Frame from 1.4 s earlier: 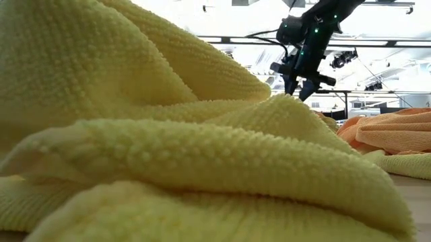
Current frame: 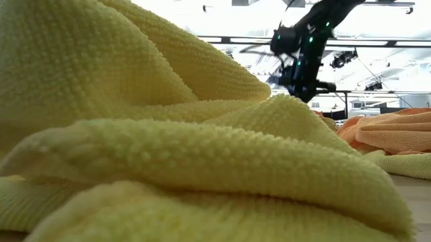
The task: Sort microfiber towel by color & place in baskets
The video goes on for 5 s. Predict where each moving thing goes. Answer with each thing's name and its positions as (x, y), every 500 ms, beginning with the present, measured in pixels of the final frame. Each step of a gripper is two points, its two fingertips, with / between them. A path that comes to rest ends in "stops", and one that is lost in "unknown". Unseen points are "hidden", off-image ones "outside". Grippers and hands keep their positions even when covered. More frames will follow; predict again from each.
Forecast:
robot's left gripper: (141, 49)/(139, 43) (141, 49)/(140, 43) (141, 49)/(140, 42) (141, 48)/(140, 42) (142, 48)/(141, 41) (142, 48)/(141, 41) (142, 48)/(141, 41) (143, 52)/(142, 46) (175, 60)/(178, 57) (218, 86)/(223, 86) (220, 145)/(225, 146)
robot's right gripper: (294, 113)/(296, 113) (291, 109)/(293, 109) (279, 140)/(290, 140) (282, 106)/(295, 107) (272, 119)/(281, 119) (275, 135)/(283, 135) (282, 101)/(290, 102) (284, 95)/(289, 98) (295, 102)/(299, 105) (304, 115)/(308, 118) (304, 115)/(307, 117)

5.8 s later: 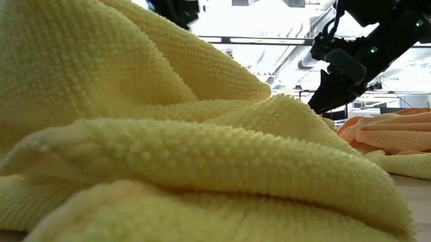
robot's left gripper: (187, 52)/(187, 52) (130, 39)/(130, 39) (117, 73)/(117, 73) (124, 97)/(124, 97) (117, 112)/(119, 112) (115, 98)/(122, 99) (112, 128)/(121, 128) (110, 129)/(119, 130) (118, 97)/(126, 96) (141, 71)/(148, 67) (170, 55)/(176, 47)

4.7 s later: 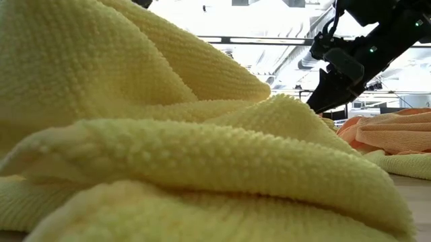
robot's left gripper: (150, 61)/(157, 54) (183, 63)/(188, 55) (160, 127)/(165, 127) (159, 79)/(159, 79) (133, 23)/(133, 23) (117, 6)/(117, 6) (116, 48)/(116, 48) (119, 106)/(119, 106) (122, 131)/(123, 131) (122, 126)/(129, 126) (114, 129)/(121, 129)

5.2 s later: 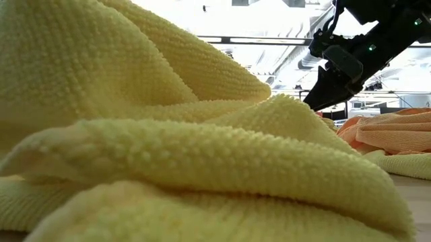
robot's left gripper: (115, 132)/(122, 131) (115, 104)/(122, 101) (113, 111)/(120, 110) (115, 133)/(122, 133) (115, 93)/(122, 91) (120, 106)/(126, 106) (120, 135)/(127, 134) (122, 110)/(128, 108) (129, 91)/(134, 87) (127, 92)/(126, 89) (120, 101)/(118, 97)
robot's right gripper: (299, 110)/(302, 112) (299, 110)/(302, 112) (299, 110)/(301, 111) (299, 110)/(301, 111) (299, 110)/(301, 111) (299, 110)/(301, 111) (298, 109)/(301, 111) (299, 109)/(301, 111) (298, 109)/(301, 111) (272, 70)/(274, 75) (220, 77)/(224, 81)

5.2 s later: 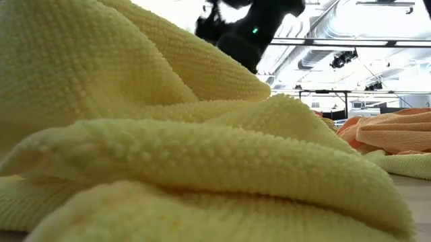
yellow microfiber towel: hidden hidden hidden (288, 87) (315, 94) (331, 117) (335, 118) (336, 121) (337, 124) hidden (333, 130)
robot's right gripper: (209, 109)/(212, 109) (197, 171)/(198, 166) (225, 131)/(225, 131) (287, 75)/(287, 75) (318, 98)/(318, 98) (329, 127)/(330, 127) (324, 114)/(333, 112) (333, 106)/(335, 106) (332, 132)/(332, 132) (337, 137)/(337, 137) (305, 110)/(305, 110)

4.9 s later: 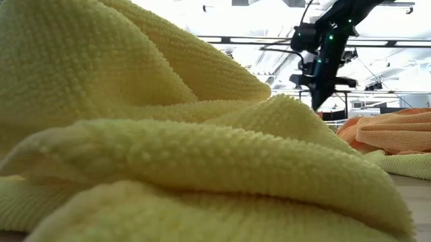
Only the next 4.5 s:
robot's left gripper: (121, 93)/(118, 89) (121, 93)/(118, 89) (121, 93)/(118, 89) (122, 93)/(118, 89) (135, 60)/(131, 56) stops
robot's right gripper: (315, 110)/(315, 110) (301, 142)/(301, 142) (299, 116)/(299, 116) (302, 91)/(302, 91) (313, 76)/(313, 76) (305, 65)/(305, 65) (313, 81)/(313, 81) (364, 100)/(371, 102) (407, 142)/(409, 135) (396, 118)/(396, 117)

